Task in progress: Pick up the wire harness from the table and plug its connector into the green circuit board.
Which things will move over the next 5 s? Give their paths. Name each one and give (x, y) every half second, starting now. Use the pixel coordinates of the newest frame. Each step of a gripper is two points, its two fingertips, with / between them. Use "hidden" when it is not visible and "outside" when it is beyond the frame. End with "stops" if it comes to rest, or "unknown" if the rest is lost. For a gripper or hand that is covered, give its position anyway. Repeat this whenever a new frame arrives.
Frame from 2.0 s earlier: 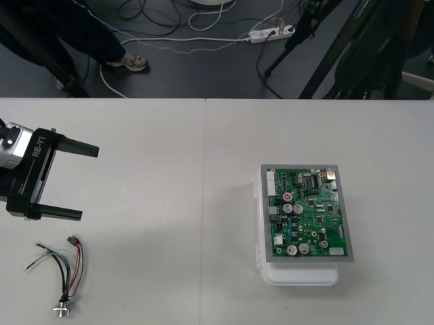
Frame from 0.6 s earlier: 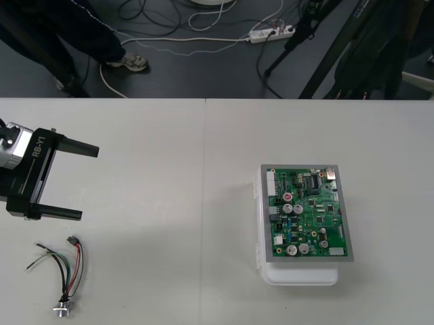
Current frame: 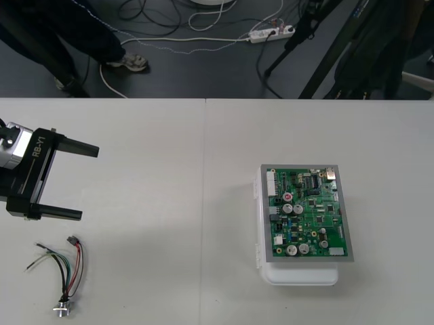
robot's left gripper: (77, 215)/(94, 159) (78, 224)/(95, 169) (73, 232)/(90, 180) (66, 241)/(79, 192) (62, 265)/(67, 218) (61, 286)/(53, 242) (64, 306)/(47, 266) (57, 320)/(30, 288) outside/(18, 302) outside/(29, 316) outside/(33, 322)
robot's right gripper: outside outside outside/(430, 167) outside/(424, 180) outside/(419, 194) (430, 252)/(415, 188) (426, 249)/(409, 186) (413, 242)/(396, 179) (406, 236)/(388, 174) (400, 237)/(387, 172) (398, 233)/(388, 168)

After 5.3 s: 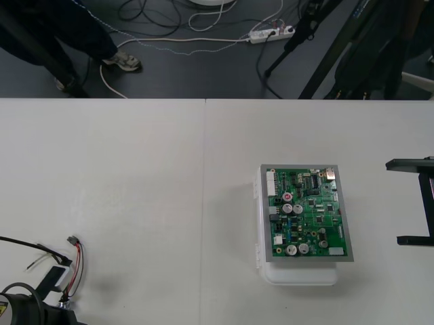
multicolored wire harness: (64, 274) (64, 274) (64, 274) (64, 274) (64, 274) (64, 274) (65, 273) (66, 271) (71, 258) (76, 245) (62, 224)
robot's left gripper: outside/(36, 321) (77, 324)/(39, 314) (78, 317)/(41, 309) (79, 316)/(42, 308) (79, 316)/(42, 309) (74, 315)/(47, 310) (67, 313)/(55, 311) (68, 312)/(55, 309) (76, 299)/(64, 297) (76, 284)/(65, 280) (64, 263)/(54, 258)
robot's right gripper: (398, 232)/(388, 166) (393, 222)/(387, 157) (393, 218)/(383, 156) (394, 216)/(384, 155) (392, 217)/(383, 157) stops

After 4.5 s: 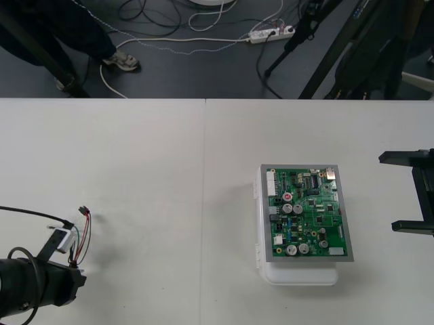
multicolored wire harness: (76, 244) (61, 222) (46, 201) (28, 158) (31, 129) (71, 128) (107, 139) (136, 169) (152, 183) (167, 191) (181, 201)
robot's left gripper: (76, 283)/(65, 279) (62, 261)/(52, 257) (43, 246)/(34, 240) (28, 206)/(21, 199) (31, 182)/(28, 171) (63, 188)/(66, 175) (88, 214)/(97, 196) (107, 247)/(119, 227) (120, 277)/(134, 256) (133, 272)/(148, 251) (150, 295)/(166, 273)

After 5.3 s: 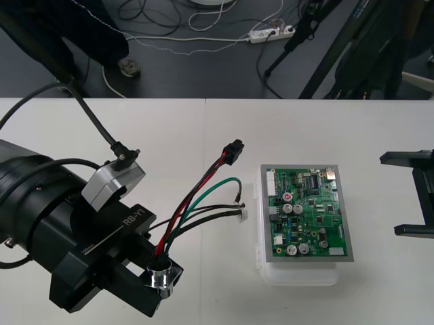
multicolored wire harness: (191, 220) (205, 232) (218, 246) (218, 246) (218, 245) (218, 244) stops
robot's left gripper: (152, 309)/(170, 287) (162, 324)/(181, 301) outside/(192, 320) outside outside/(192, 319) stops
robot's right gripper: (395, 221)/(382, 159) (396, 221)/(383, 159) (396, 221)/(383, 158) (398, 220)/(385, 156) (399, 219)/(386, 156) (399, 222)/(382, 158) (397, 220)/(374, 156) (390, 217)/(363, 151) (361, 208)/(339, 143) (338, 203)/(316, 140) (335, 198)/(311, 134)

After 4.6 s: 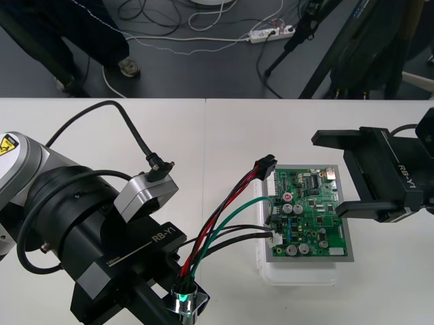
multicolored wire harness: (218, 241) (218, 241) (218, 240) (218, 240) (218, 240) (218, 240) (218, 240) (218, 240) (220, 242) (224, 238) (229, 230)
robot's left gripper: outside/(193, 317) outside/(193, 317) outside/(193, 317) outside/(193, 317) outside/(193, 317) outside/(193, 317) outside/(193, 317) outside/(193, 317) outside/(192, 317) outside/(192, 317) outside/(206, 302)
robot's right gripper: (337, 202)/(315, 139) (331, 197)/(305, 134) (306, 203)/(274, 136) (298, 213)/(259, 140) (293, 215)/(244, 143) (300, 212)/(240, 142) (318, 210)/(244, 144) (319, 207)/(243, 142) (289, 187)/(256, 158) (274, 174)/(266, 167) (275, 173)/(266, 166)

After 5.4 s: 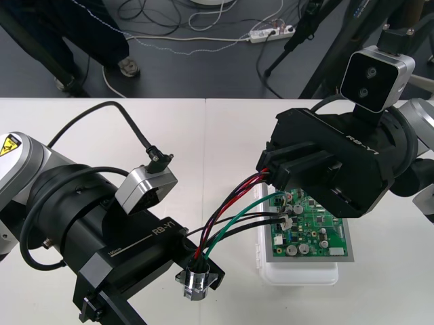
multicolored wire harness: (230, 229) (234, 227) (261, 212) (308, 205) (310, 196) (305, 187) (292, 177) (276, 178) (261, 188) (257, 196) (256, 203)
robot's left gripper: outside/(210, 291) outside/(207, 279) (143, 301)/(193, 242) (119, 250)/(161, 203) (110, 225)/(147, 179) (120, 224)/(151, 166) (188, 200)/(201, 146) (228, 182)/(233, 127) (251, 199)/(259, 138) (265, 215)/(275, 152) (267, 223)/(279, 157)
robot's right gripper: (275, 173)/(267, 166) (296, 182)/(287, 175) (336, 178)/(326, 170) (356, 172)/(347, 165) (365, 161)/(358, 154) (340, 155)/(337, 149) (323, 157)/(322, 150) (302, 155)/(302, 147) (286, 168)/(286, 160) (279, 181)/(279, 173) (279, 192)/(279, 184)

